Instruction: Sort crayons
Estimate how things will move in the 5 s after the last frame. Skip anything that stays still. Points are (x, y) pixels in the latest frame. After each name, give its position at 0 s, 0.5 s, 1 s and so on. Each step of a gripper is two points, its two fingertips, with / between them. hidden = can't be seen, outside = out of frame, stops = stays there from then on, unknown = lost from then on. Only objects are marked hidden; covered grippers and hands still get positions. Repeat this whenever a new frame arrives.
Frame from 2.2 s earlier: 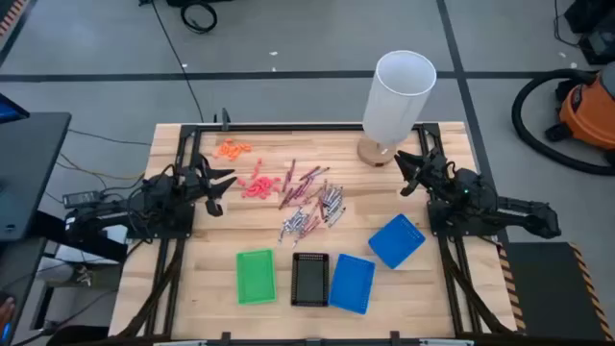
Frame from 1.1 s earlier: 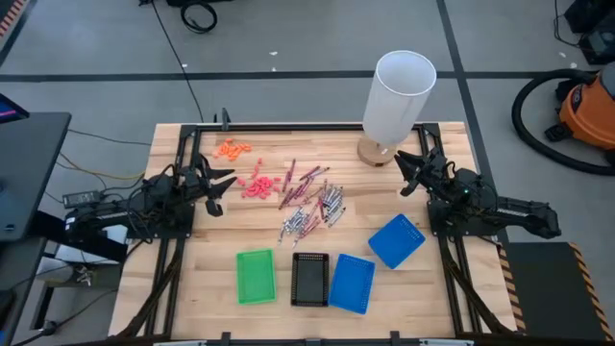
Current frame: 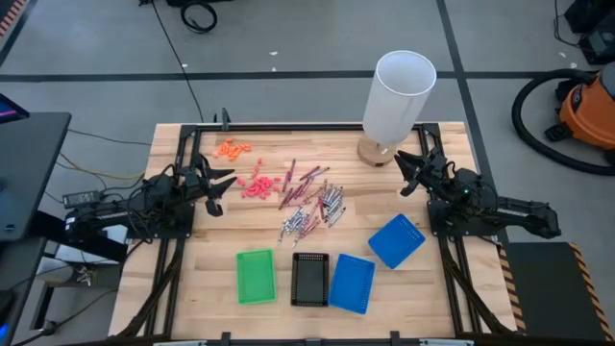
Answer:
robot's left gripper: (235, 171)/(237, 178) (235, 171)/(237, 178) (235, 171)/(237, 178) (234, 172)/(236, 178) (235, 170)/(236, 177) (251, 166)/(252, 173) (252, 167)/(254, 174) (254, 171)/(255, 177) (252, 165)/(254, 171) stops
robot's right gripper: (395, 155)/(397, 151) (395, 155)/(397, 151) (396, 153)/(398, 150) (401, 149)/(403, 146) (392, 150)/(394, 146) (368, 149)/(371, 145) (340, 156)/(342, 151) (336, 182)/(336, 177) (339, 218)/(338, 213) (337, 221)/(336, 216) (339, 222)/(337, 219)

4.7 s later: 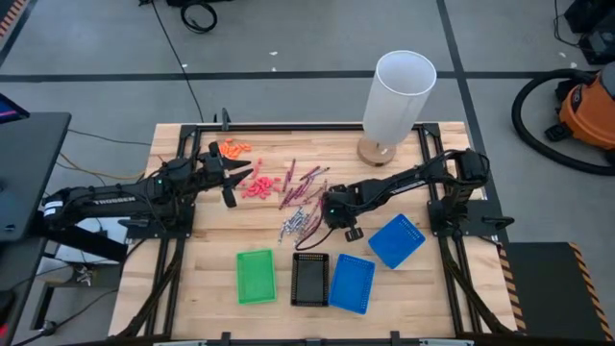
robot's left gripper: (251, 162)/(254, 169) (254, 171)/(255, 178) (253, 178)/(255, 184) (253, 200)/(254, 206) (256, 205)/(256, 212) (263, 215)/(263, 222) (264, 212)/(264, 219) stops
robot's right gripper: (337, 222)/(336, 217) (339, 220)/(338, 220) (338, 221)/(338, 220) (325, 229)/(325, 228) (311, 252)/(310, 250) (308, 269)/(308, 268) (307, 276)/(307, 274) (312, 271)/(312, 269) (314, 269)/(314, 266) (312, 257)/(312, 254) (324, 226)/(324, 223)

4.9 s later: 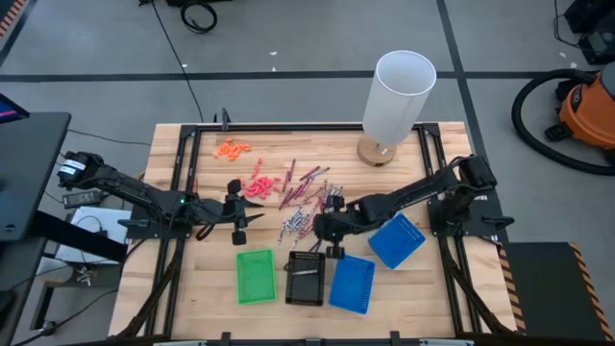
robot's right gripper: (321, 232)/(321, 228) (329, 216)/(329, 211) (335, 218)/(334, 209) (334, 218)/(333, 210) (334, 217)/(334, 209) (337, 220)/(337, 212) (340, 220)/(340, 217) (340, 220)/(340, 219) (322, 226)/(322, 225) (314, 240)/(314, 239) (311, 257)/(311, 256)

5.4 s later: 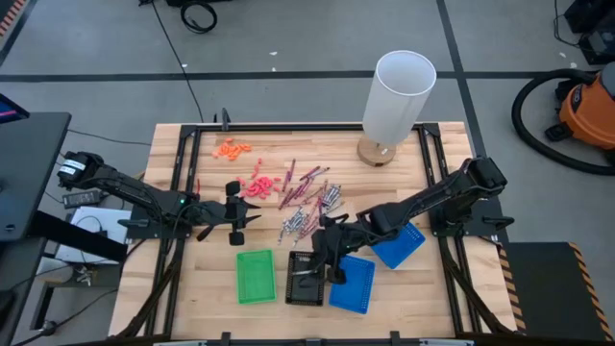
robot's right gripper: (309, 261)/(309, 260) (304, 268)/(304, 267) (305, 268)/(305, 267) (306, 273)/(306, 272) (305, 272)/(305, 267) (304, 263)/(303, 258) (305, 241)/(305, 236) (313, 220)/(312, 215) (332, 213)/(333, 206) (333, 212)/(333, 205) (336, 213)/(336, 210)

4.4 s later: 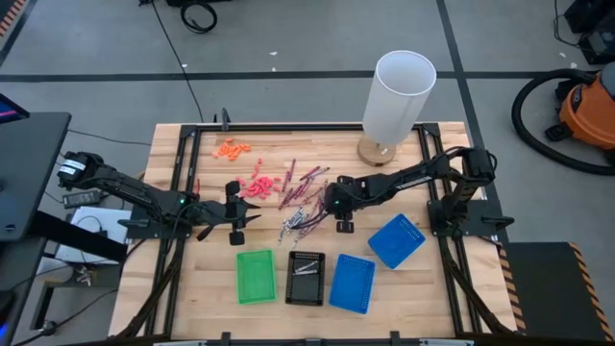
robot's left gripper: (261, 208)/(261, 215) (261, 208)/(261, 215) (261, 208)/(261, 215) (261, 208)/(261, 215) (261, 208)/(262, 215) (262, 208)/(262, 215) (261, 208)/(262, 215) (261, 208)/(262, 215) (262, 208)/(263, 214) (270, 198)/(272, 204) (281, 186)/(283, 191)
robot's right gripper: (333, 212)/(333, 205) (336, 212)/(336, 208) (337, 215)/(337, 214) (321, 225)/(321, 223) (306, 250)/(305, 249) (304, 264)/(304, 263) (307, 265)/(307, 263) (309, 264)/(309, 260) (310, 251)/(310, 247) (320, 222)/(320, 218) (326, 208)/(327, 204)

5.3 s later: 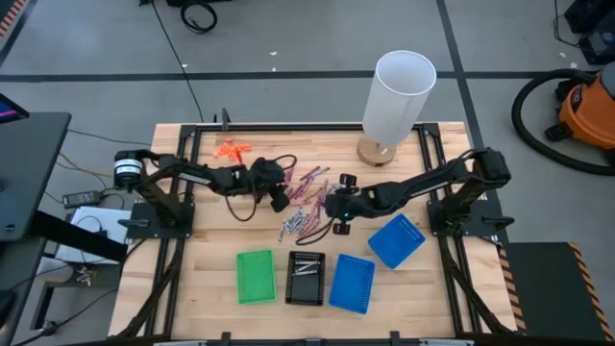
robot's left gripper: (285, 180)/(288, 185) (292, 177)/(295, 181) (296, 170)/(300, 174) (291, 166)/(295, 170) (291, 171)/(293, 174) (291, 175)/(291, 175) (298, 184)/(298, 184) (295, 227)/(295, 228) (272, 260)/(273, 261) (260, 274)/(260, 274) (259, 272)/(261, 274)

